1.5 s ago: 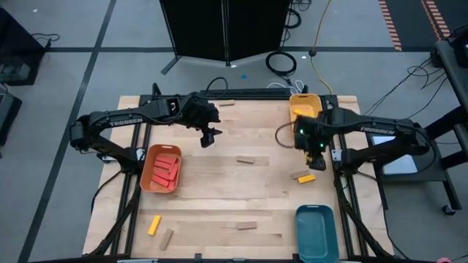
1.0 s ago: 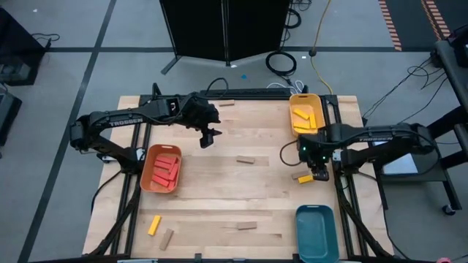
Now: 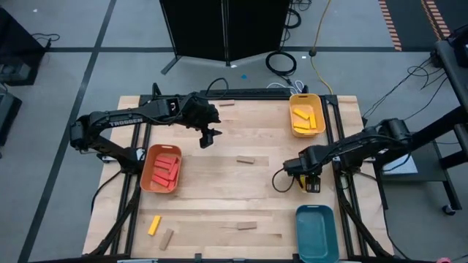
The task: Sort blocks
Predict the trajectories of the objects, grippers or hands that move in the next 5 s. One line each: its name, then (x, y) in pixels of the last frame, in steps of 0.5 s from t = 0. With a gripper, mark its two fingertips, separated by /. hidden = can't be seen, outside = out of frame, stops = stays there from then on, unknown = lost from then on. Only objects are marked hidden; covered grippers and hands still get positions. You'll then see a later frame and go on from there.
yellow block: (306, 178) hidden hidden hidden hidden hidden hidden (302, 116) stops
robot's left gripper: (220, 122)/(221, 133) (220, 122)/(221, 133) (220, 122)/(221, 133) (221, 122)/(222, 132) (221, 131)/(221, 141) (209, 148)/(209, 158) (206, 156)/(209, 165) (169, 185)/(176, 193) (159, 209)/(168, 215) (149, 220)/(159, 225) (153, 223)/(161, 227)
robot's right gripper: (314, 179)/(314, 171) (309, 187)/(309, 179) (305, 186)/(305, 183) (291, 151)/(293, 147) (300, 119)/(303, 116) (305, 119)/(308, 116) (304, 121)/(308, 116) (285, 119)/(287, 115) (277, 116)/(278, 111) (276, 121)/(277, 117) (275, 119)/(277, 114)

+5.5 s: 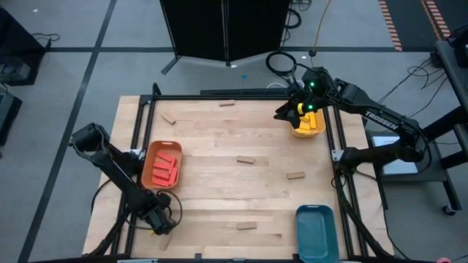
yellow block: (154, 225) hidden (214, 152) (224, 134) (234, 132) (234, 131) (233, 129) hidden hidden hidden hidden
robot's left gripper: (157, 222)/(159, 224) (175, 218)/(177, 221) (210, 157)/(211, 160) (224, 129)/(224, 133) (235, 130)/(235, 134) (235, 128)/(235, 132) (234, 125)/(234, 135) (218, 124)/(222, 132) (223, 130)/(227, 138) (224, 134)/(227, 143) (224, 135)/(227, 143)
robot's right gripper: (274, 117)/(275, 113) (271, 113)/(272, 108) (254, 127)/(253, 121) (240, 142)/(236, 131) (233, 142)/(231, 132) (233, 140)/(231, 134) (234, 132)/(234, 128) (272, 114)/(275, 111) (302, 110)/(306, 107) (302, 113)/(306, 111) (301, 118)/(308, 114)

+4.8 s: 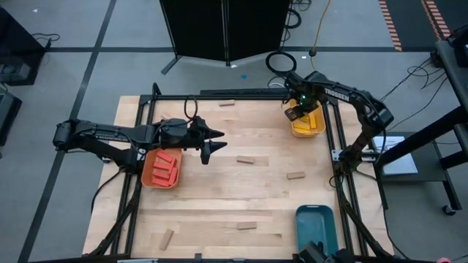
plain wooden block: (246, 159) (246, 159) (246, 159) (246, 159) (247, 160) (249, 162) (258, 171) (279, 188) (300, 204) (312, 218) (312, 227)
robot's left gripper: (224, 135)/(227, 143) (221, 129)/(225, 137) (231, 145)/(232, 154) (245, 155)/(244, 165) (248, 157)/(247, 166) (248, 162)/(248, 168) (257, 170)/(257, 174) (275, 183)/(277, 188) (300, 204)/(301, 210) (314, 220)/(314, 225) (316, 219)/(316, 224)
robot's right gripper: (301, 117)/(306, 114) (304, 120)/(312, 116) (290, 122)/(296, 119) (280, 143)/(285, 140) (279, 153)/(284, 149) (283, 166)/(286, 160) (290, 182)/(291, 174) (292, 185)/(291, 175) (295, 189)/(294, 179) (301, 196)/(299, 185) (305, 202)/(303, 191)

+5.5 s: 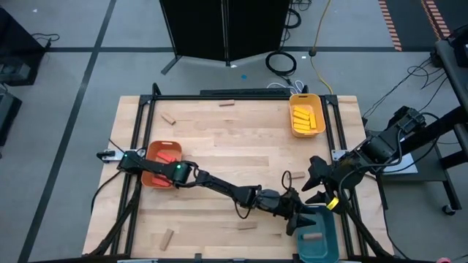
plain wooden block: (312, 236) (313, 242) (314, 249) stops
plain wooden block: (168, 118) (168, 118) (168, 118) (168, 118) (168, 118) (168, 118) (168, 118) (168, 118) hidden hidden (273, 181)
robot's left gripper: (316, 214)/(317, 224) (316, 207)/(317, 216) (291, 177)/(294, 186) (233, 136)/(234, 146) (177, 113)/(175, 122) (172, 114)/(168, 123) (173, 118)/(168, 126) (171, 120)/(168, 125) (180, 125)/(178, 128) (237, 147)/(236, 151) (272, 184)/(271, 189)
robot's right gripper: (306, 203)/(303, 192) (306, 203)/(303, 192) (303, 197)/(300, 186) (300, 180)/(300, 169) (296, 170)/(298, 160) (293, 166)/(297, 157) stops

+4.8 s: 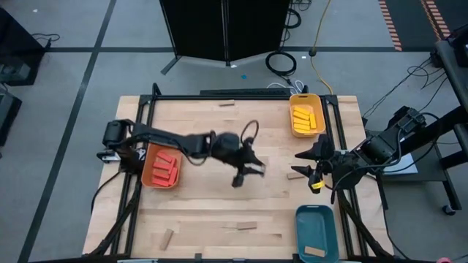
plain wooden block: (263, 170) (288, 198) (309, 218) (311, 220) (313, 221) stops
robot's left gripper: (264, 166)/(263, 171) (287, 195)/(287, 199) (310, 214)/(309, 219) (309, 214)/(308, 221) (311, 208)/(309, 219) (299, 199)/(298, 210) (291, 173)/(292, 184) stops
robot's right gripper: (292, 167)/(295, 157) (293, 175)/(295, 164) (294, 178)/(295, 167) (294, 178)/(295, 167) (294, 178)/(295, 167) (296, 177)/(297, 165) (298, 171)/(299, 159) (296, 159)/(299, 148) (296, 152)/(300, 141) (307, 161)/(311, 153) (333, 166)/(334, 165)

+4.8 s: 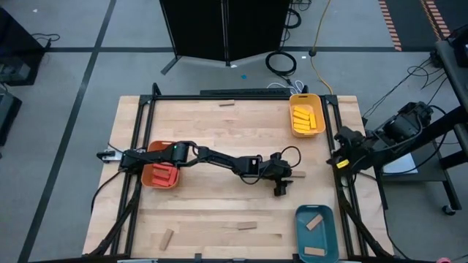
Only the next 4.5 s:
plain wooden block: (296, 175) (298, 176) (300, 178) (303, 182) (306, 198) (310, 214) (310, 221) (310, 225) stops
robot's left gripper: (291, 171)/(292, 181) (290, 171)/(292, 181) (291, 173)/(291, 180) (301, 179)/(301, 183) (307, 201)/(306, 206) (305, 215)/(304, 220) (307, 213)/(305, 223) (300, 205)/(299, 216) (248, 180)/(248, 192) (192, 203)/(196, 216)
robot's right gripper: (326, 162)/(331, 156) (336, 169)/(336, 169) (335, 168)/(335, 168) (335, 168)/(335, 168) (330, 165)/(330, 165) (321, 168)/(321, 168) (321, 173)/(321, 173) (323, 176)/(323, 176) (322, 178)/(322, 178) (315, 186)/(315, 186)

